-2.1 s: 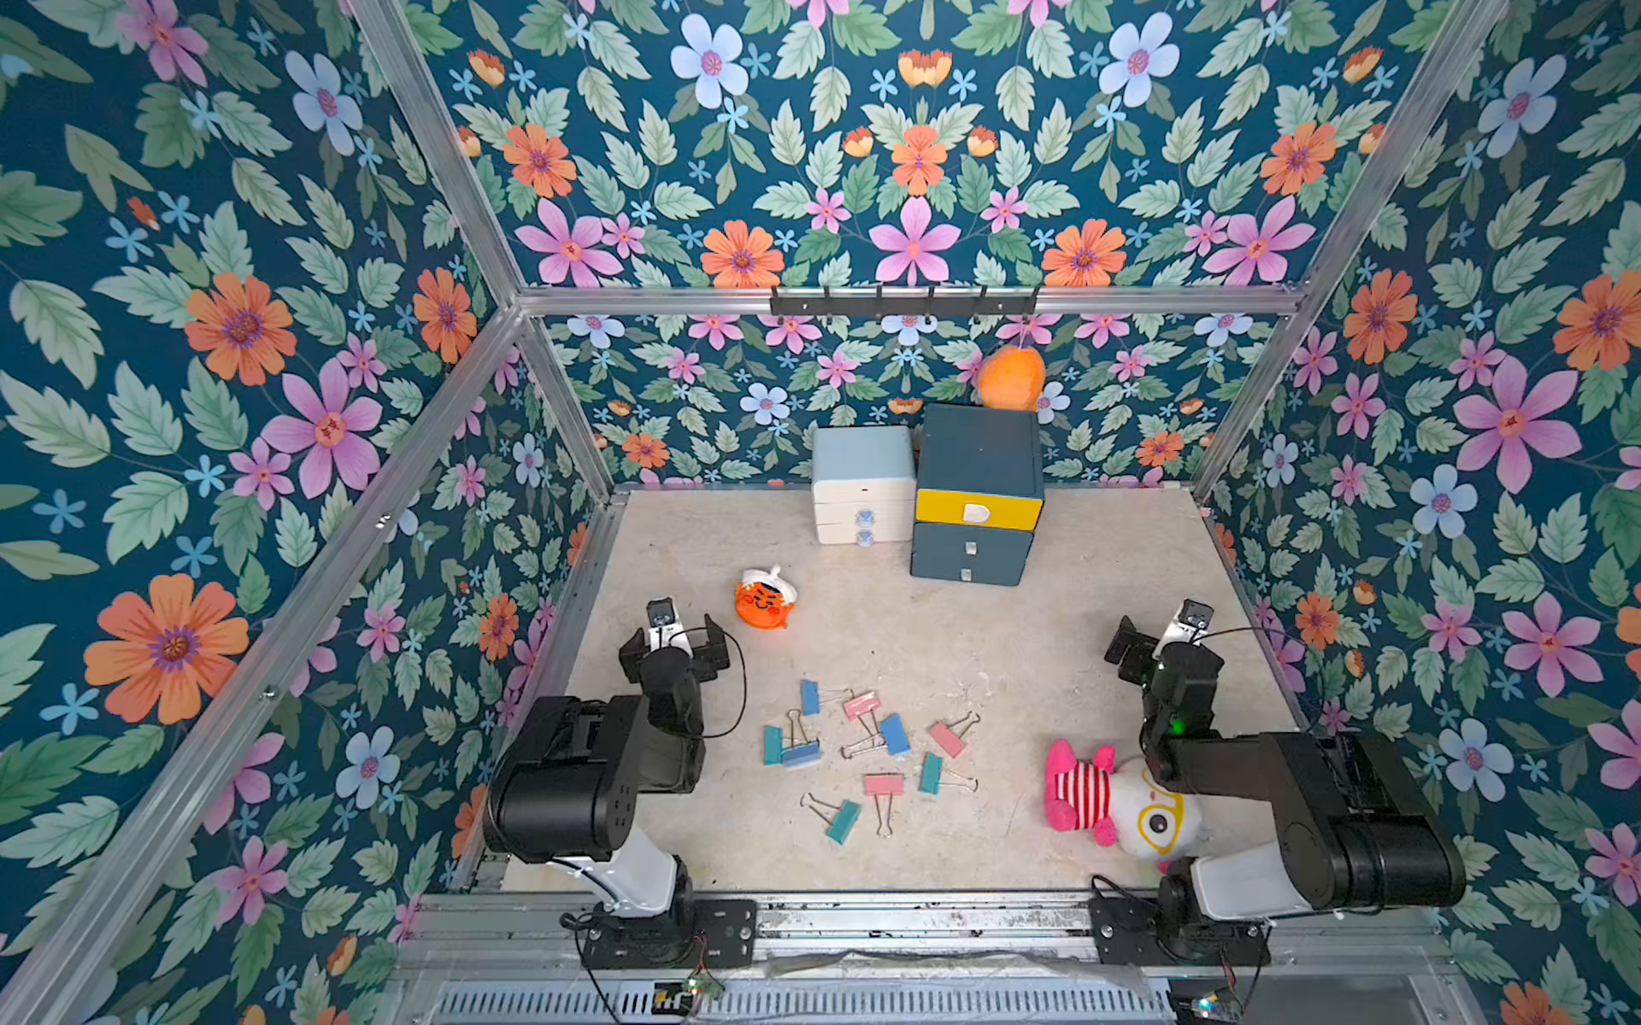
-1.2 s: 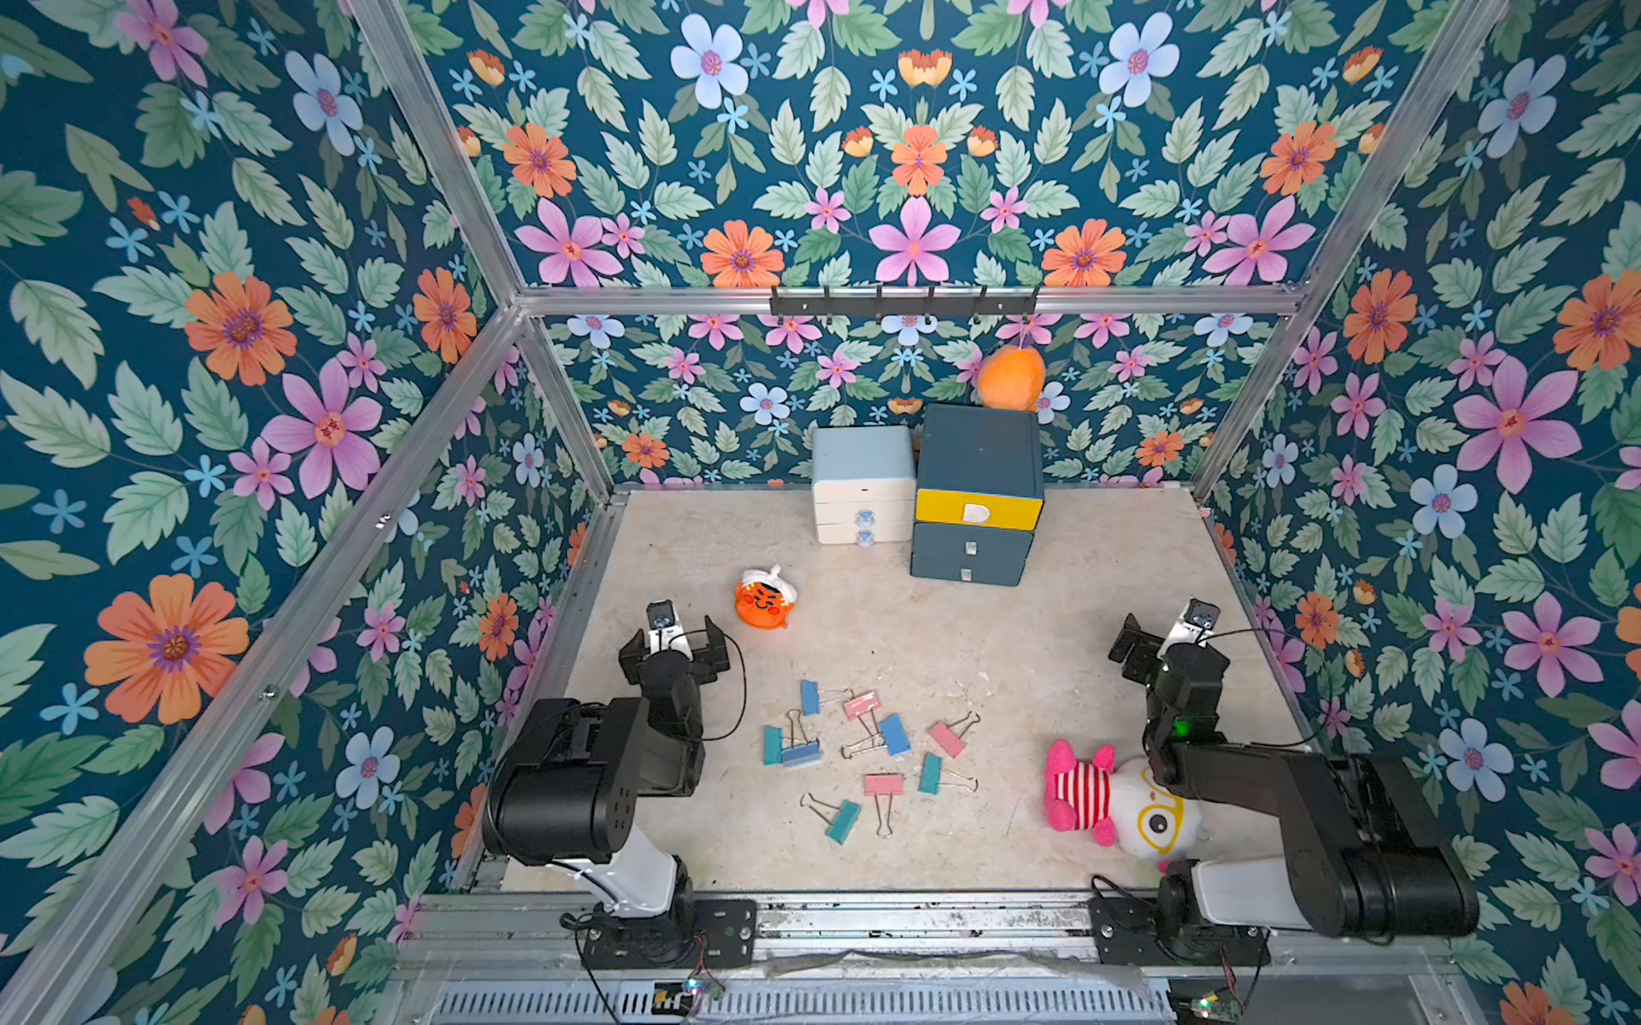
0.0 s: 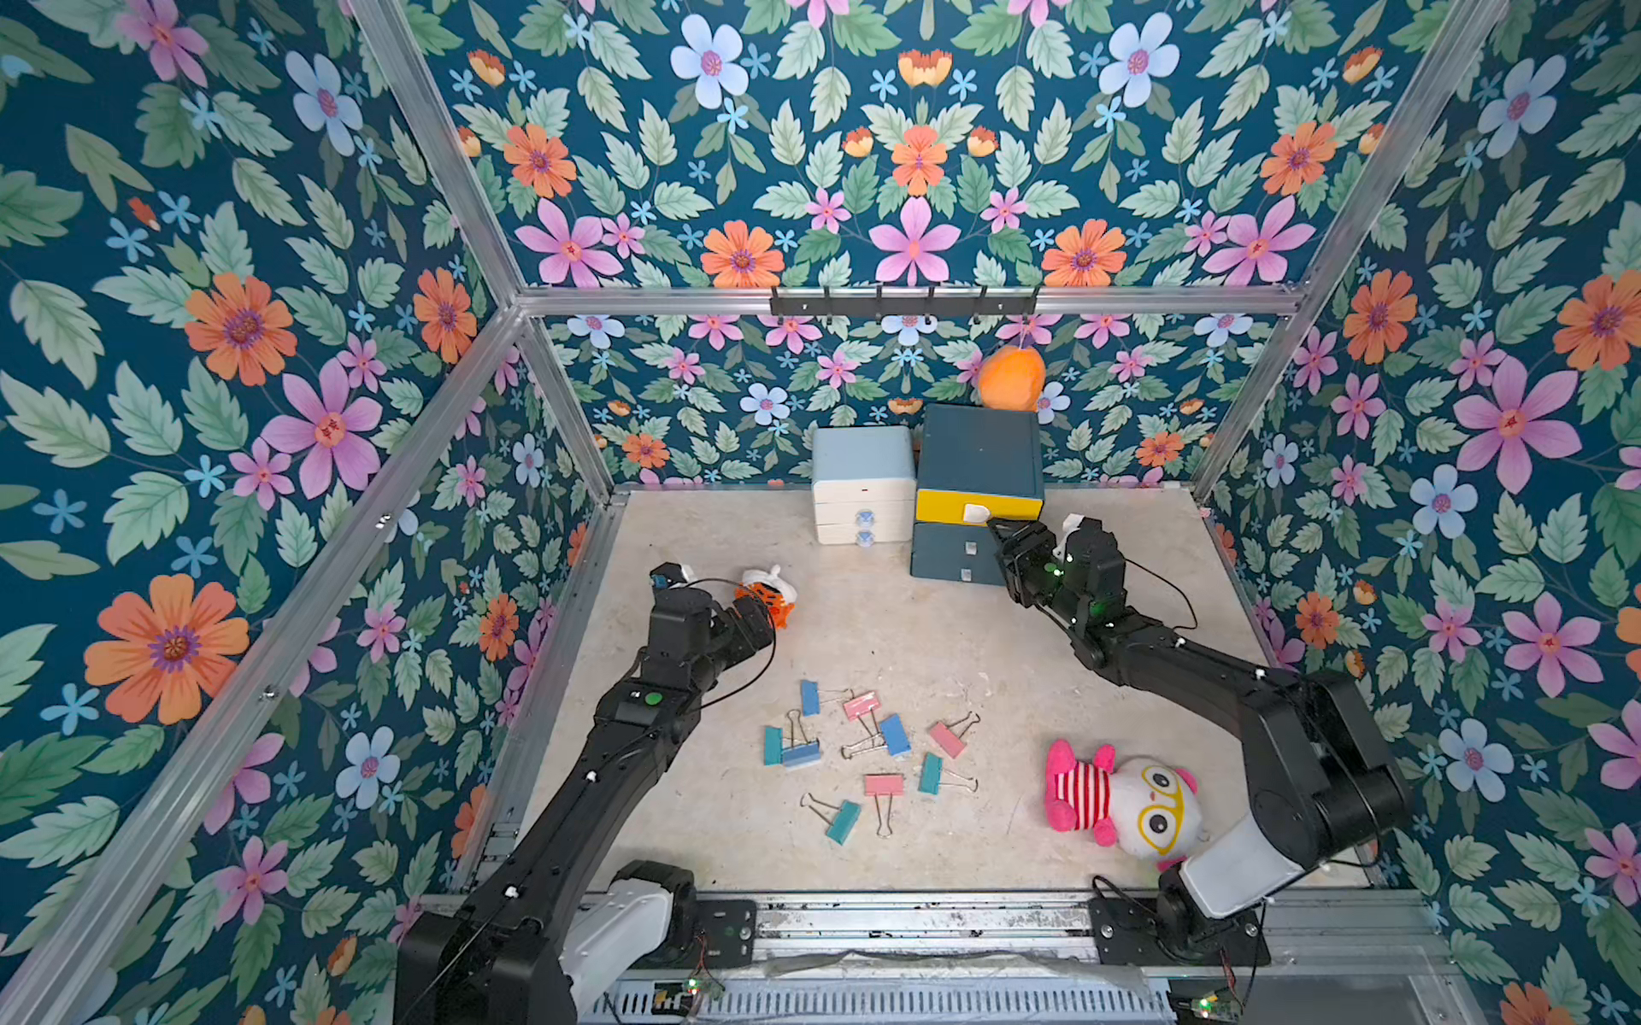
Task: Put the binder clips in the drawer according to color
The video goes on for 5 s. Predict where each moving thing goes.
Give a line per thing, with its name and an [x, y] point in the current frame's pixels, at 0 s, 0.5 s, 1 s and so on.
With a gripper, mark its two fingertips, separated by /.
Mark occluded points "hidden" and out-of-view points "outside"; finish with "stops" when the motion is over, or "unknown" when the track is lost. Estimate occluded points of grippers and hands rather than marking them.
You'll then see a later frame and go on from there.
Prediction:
robot's left gripper: [711, 632]/[762, 605] [717, 636]/[767, 611] [726, 634]/[772, 611] [729, 632]/[774, 610] [728, 630]/[773, 608] [728, 630]/[773, 608] [739, 636]/[783, 615] [751, 648]/[794, 628] [754, 673]/[799, 653] [759, 716]/[808, 691] [805, 808]/[846, 779]
robot's right gripper: [995, 518]/[1000, 548] [983, 497]/[982, 528] [983, 493]/[979, 516] [983, 495]/[980, 514] [983, 499]/[981, 515] [980, 519]/[978, 535] [976, 556]/[975, 572] [974, 563]/[972, 580] [978, 562]/[978, 596] [1003, 573]/[1016, 622] [1049, 616]/[1099, 649]

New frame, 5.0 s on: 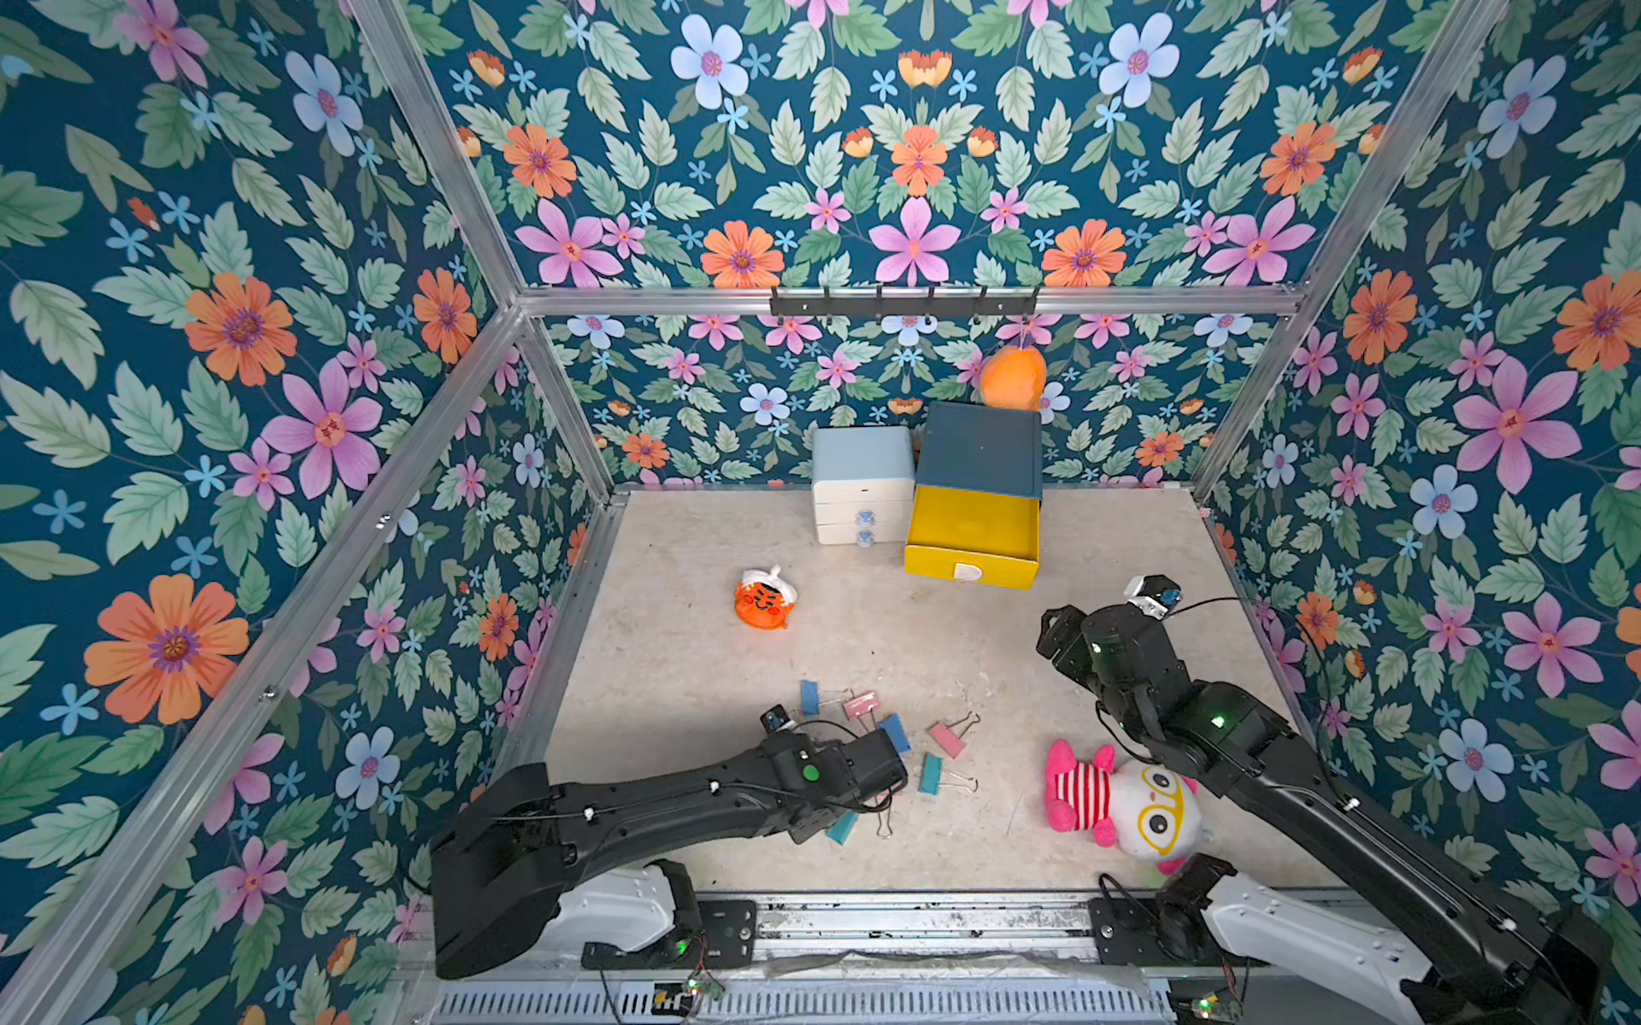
teal binder clip: [836, 817] hidden hidden hidden hidden hidden hidden hidden [954, 541] stops
robot's left gripper: [805, 808]/[846, 779] [818, 847]/[863, 800] [825, 846]/[854, 815] [830, 831]/[855, 803] [850, 776]/[877, 751] [933, 542]/[969, 532] [926, 514]/[959, 512] [908, 513]/[967, 508] [820, 613]/[877, 596] [849, 721]/[908, 706] [904, 789]/[947, 743]
robot's right gripper: [1049, 616]/[1098, 649] [1060, 635]/[1115, 657] [1045, 657]/[1091, 671] [1008, 715]/[1036, 716] [1014, 727]/[1039, 728] [1036, 651]/[1068, 656] [1050, 627]/[1085, 636] [1044, 634]/[1079, 645] [1025, 670]/[1058, 675] [1020, 706]/[1051, 711] [1027, 742]/[1056, 746]

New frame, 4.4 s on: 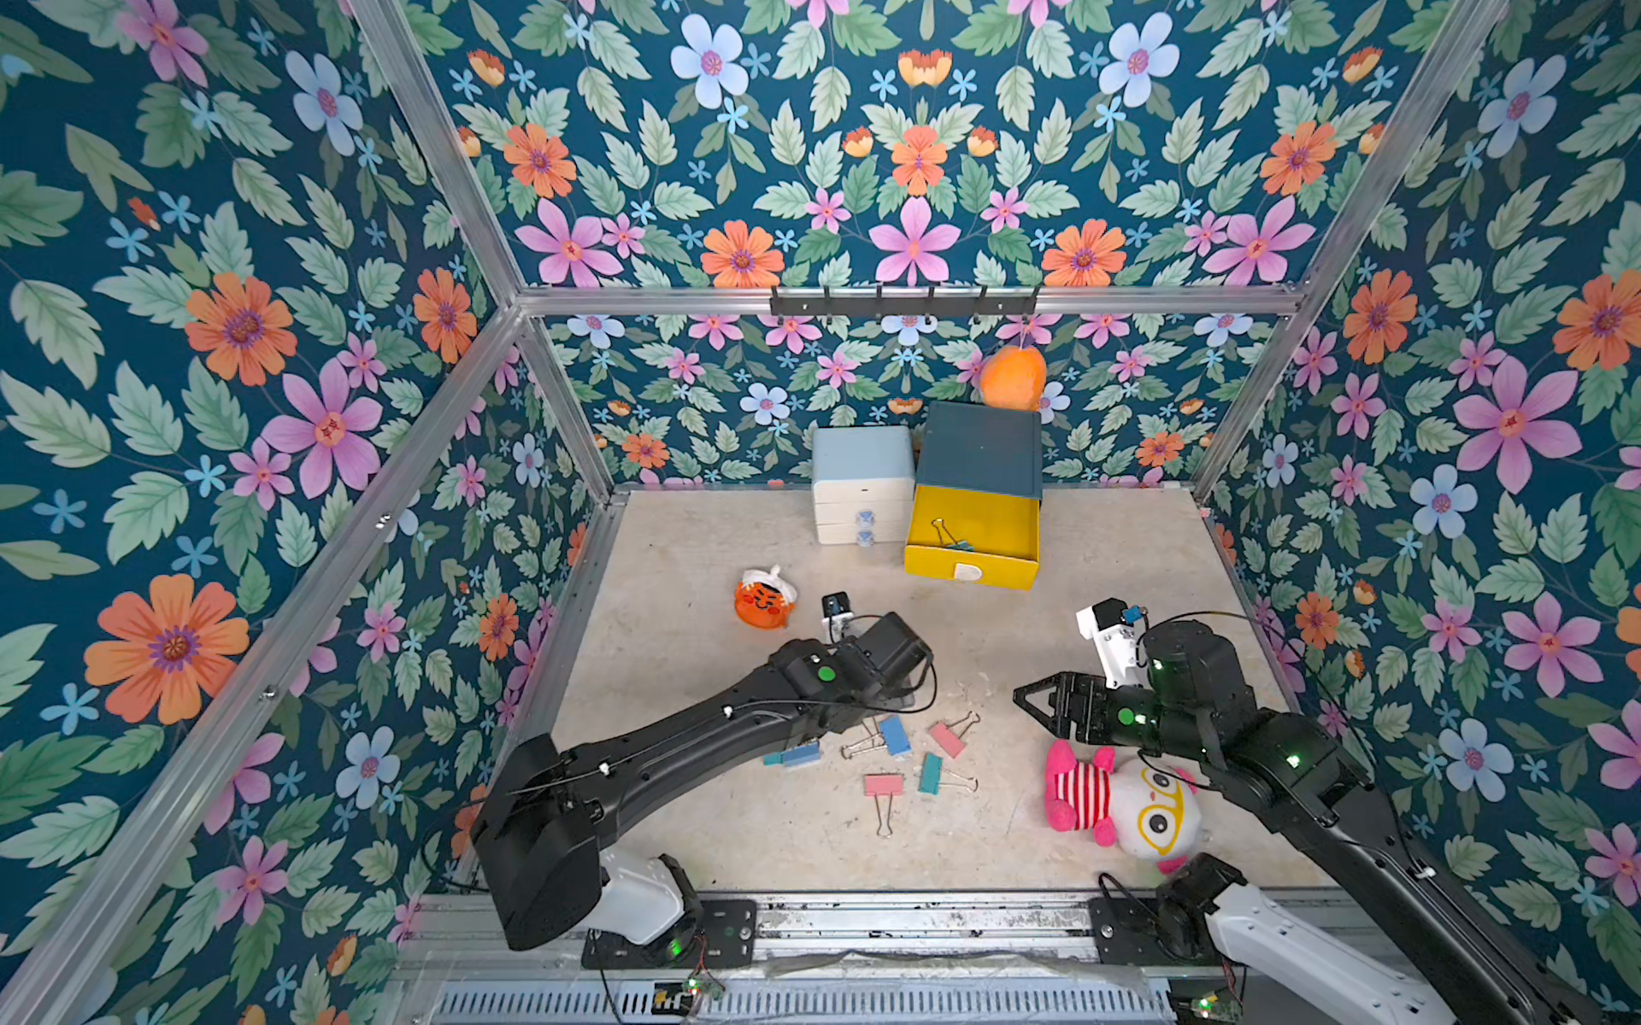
robot's left gripper: [836, 693]/[894, 680] [898, 777]/[944, 735] [910, 809]/[943, 756] [920, 789]/[944, 743] [921, 794]/[942, 752] [918, 796]/[942, 754] [914, 800]/[938, 756] [917, 798]/[937, 758] [918, 799]/[936, 765] [934, 807]/[957, 766] [953, 825]/[980, 779]
robot's right gripper: [1017, 695]/[1048, 700] [1030, 733]/[1060, 739] [1029, 757]/[1054, 759] [1031, 765]/[1055, 766] stops

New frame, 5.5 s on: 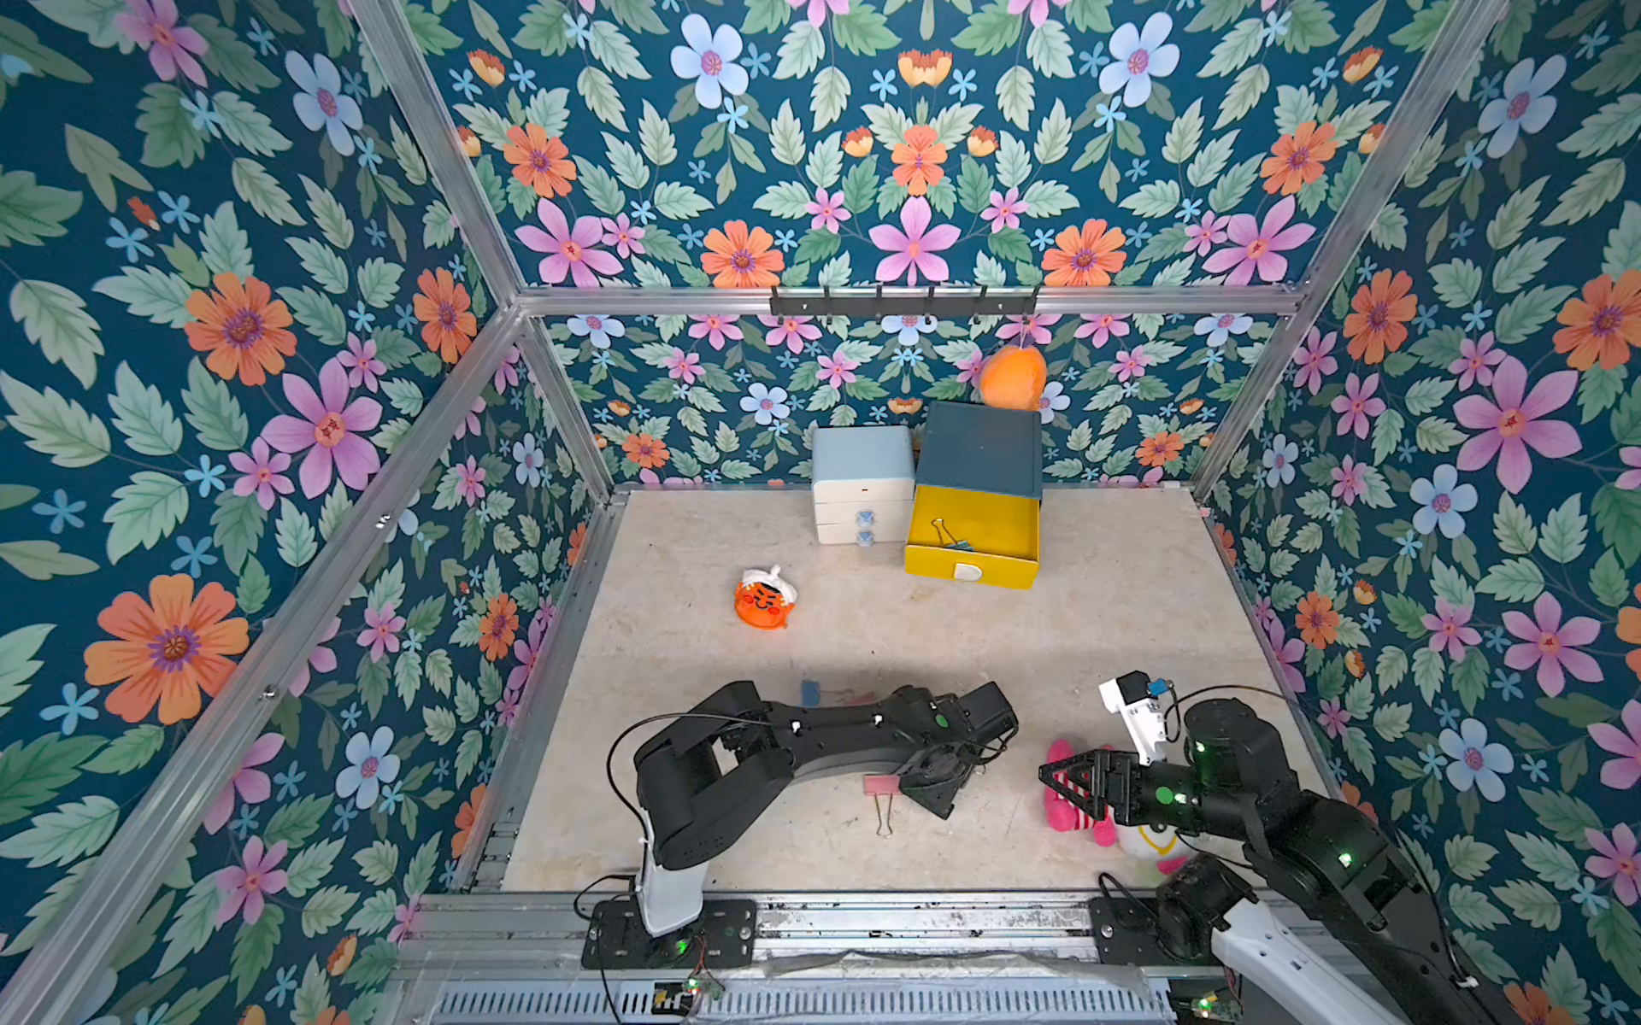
teal binder clip: hidden [946, 776] [946, 776] hidden hidden hidden hidden hidden hidden [987, 530] [987, 530]
robot's left gripper: [938, 801]/[961, 759] [920, 780]/[938, 739] [902, 764]/[942, 737] [920, 786]/[968, 776] [921, 793]/[956, 788] [920, 793]/[942, 793] [926, 781]/[943, 781] [956, 683]/[974, 682] [960, 516]/[977, 515] [937, 522]/[980, 522] [832, 600]/[879, 596]
robot's right gripper: [1040, 773]/[1065, 774] [1038, 774]/[1063, 777] [1039, 774]/[1064, 776] [1045, 776]/[1069, 778] [1045, 777]/[1069, 779] [1047, 778]/[1071, 781] [1047, 778]/[1071, 781] [1061, 754]/[1079, 753] [1059, 719]/[1080, 721] [1048, 719]/[1070, 723] [1030, 728]/[1053, 733]

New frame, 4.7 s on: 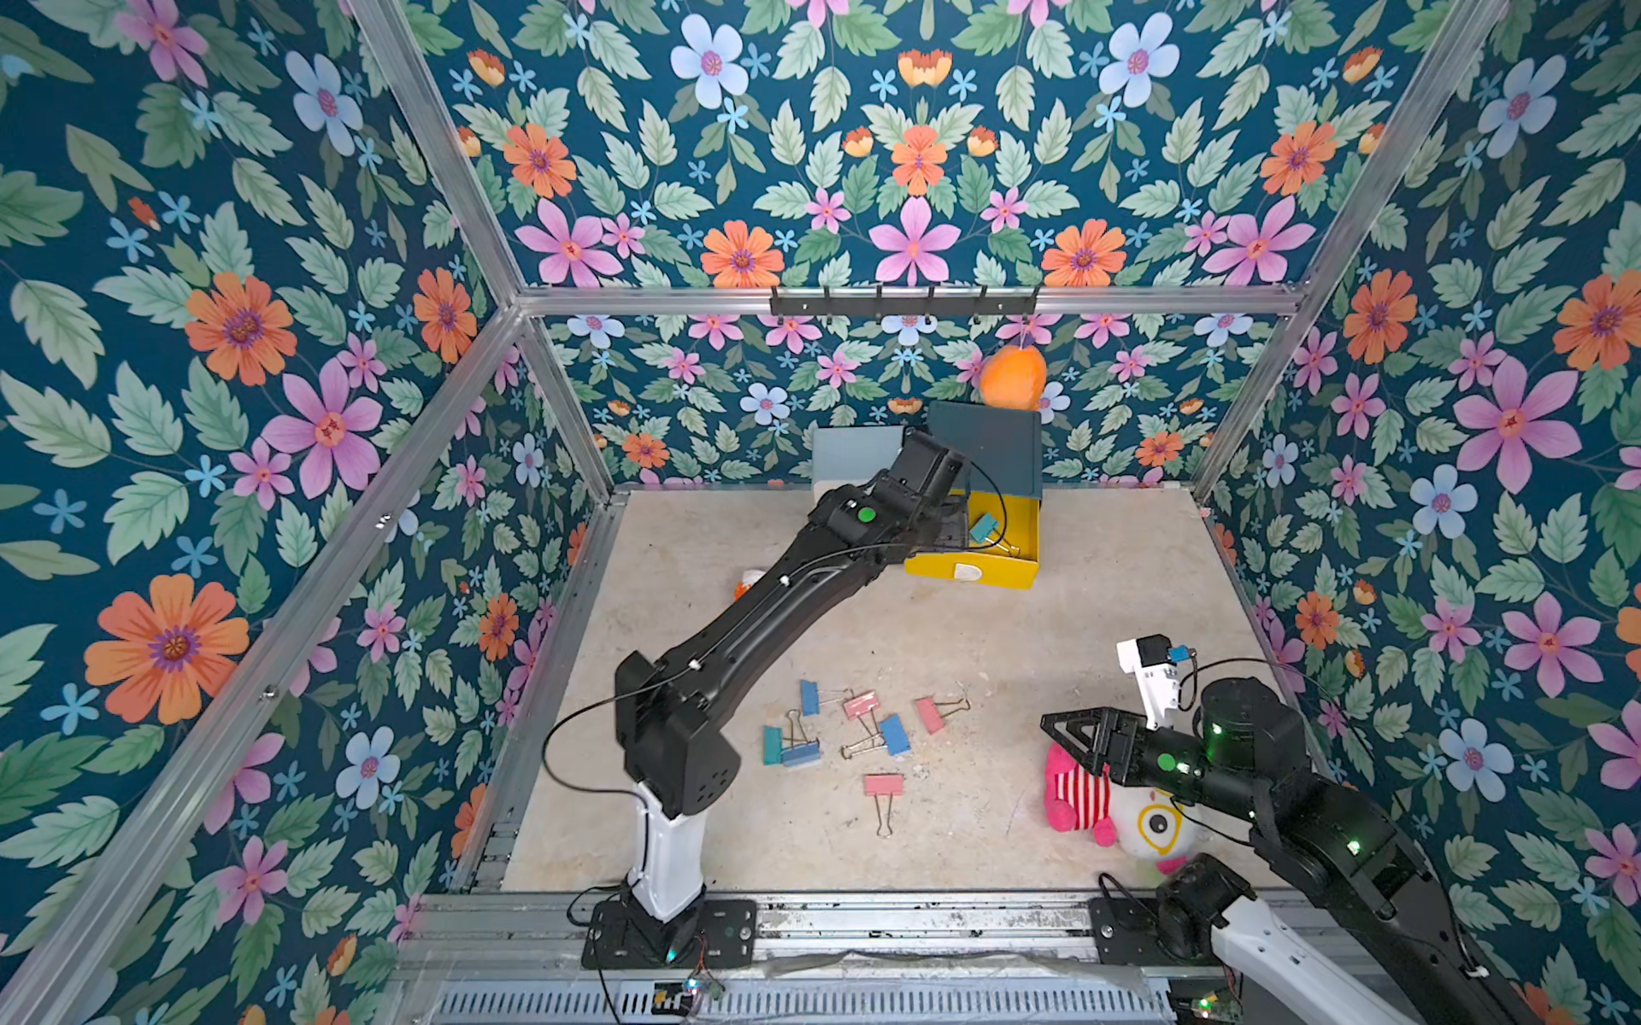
blue binder clip: [800, 748] [800, 748] [800, 748] [800, 748] [800, 748] [812, 737] [825, 727] stops
robot's left gripper: [915, 521]/[959, 520] [768, 704]/[814, 697] [740, 738]/[769, 729] [753, 738]/[785, 731] [755, 741]/[784, 735] [765, 736]/[779, 734] [764, 701]/[775, 700] [754, 738]/[785, 735] [749, 757]/[785, 753] [751, 755]/[786, 744] [763, 745]/[782, 738]
robot's right gripper: [1042, 721]/[1064, 725] [1008, 744]/[1029, 747] stops

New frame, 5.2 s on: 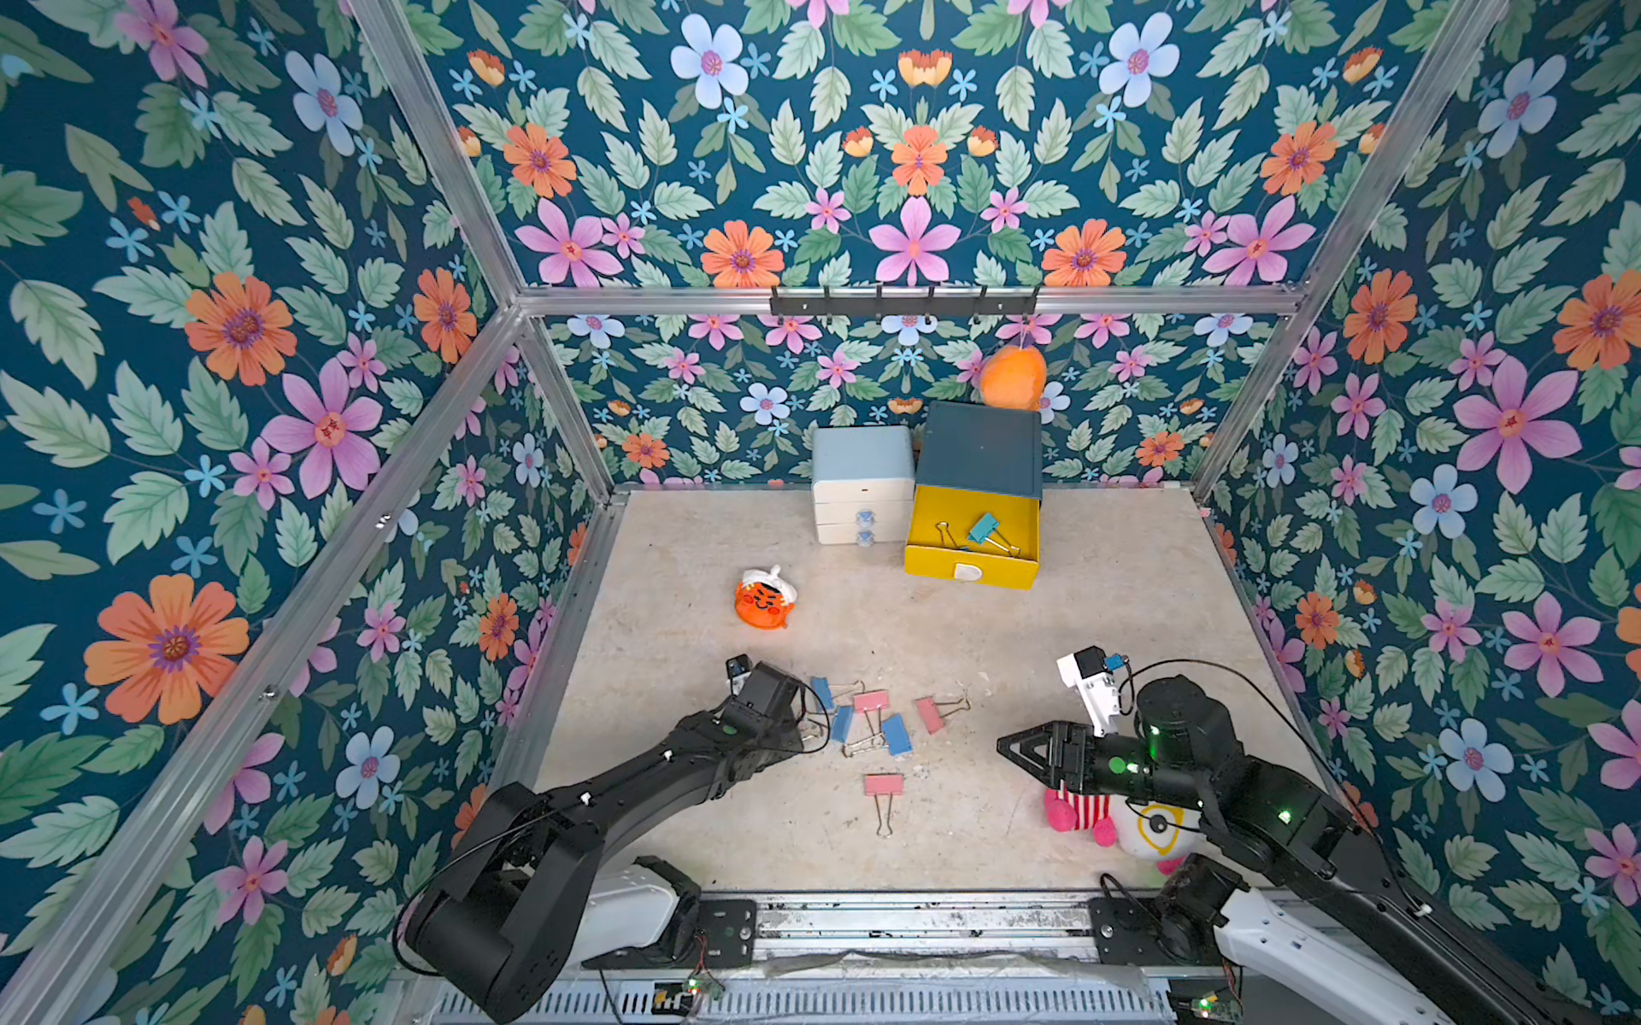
robot's left gripper: [771, 740]/[783, 736] [777, 731]/[789, 727] [827, 609]/[838, 605] [945, 499]/[956, 497] [941, 513]/[968, 509] [914, 493]/[947, 487] [853, 593]/[884, 586] [831, 665]/[857, 657] [819, 706]/[842, 698] stops
robot's right gripper: [998, 746]/[1018, 749] [997, 746]/[1017, 750] [1001, 731]/[1018, 729] [1025, 679]/[1048, 677] [1027, 688]/[1050, 688] [1027, 669]/[1054, 670] [994, 598]/[1011, 612] [980, 558]/[991, 573] [990, 525]/[998, 537] [991, 503]/[994, 510] [996, 515]/[1001, 530]

